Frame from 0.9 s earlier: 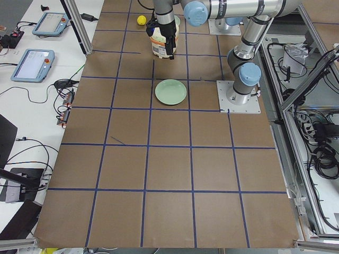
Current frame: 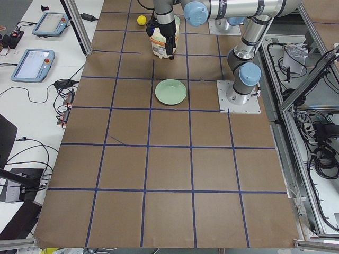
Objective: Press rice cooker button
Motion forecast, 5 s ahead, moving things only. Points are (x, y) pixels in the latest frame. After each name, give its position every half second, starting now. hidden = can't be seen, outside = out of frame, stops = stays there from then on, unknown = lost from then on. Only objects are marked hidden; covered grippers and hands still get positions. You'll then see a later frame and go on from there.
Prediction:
white rice cooker lid: (164, 35) (164, 35) (164, 35) (164, 35) (164, 35) (164, 33) (164, 30) (165, 26) (163, 21) stops

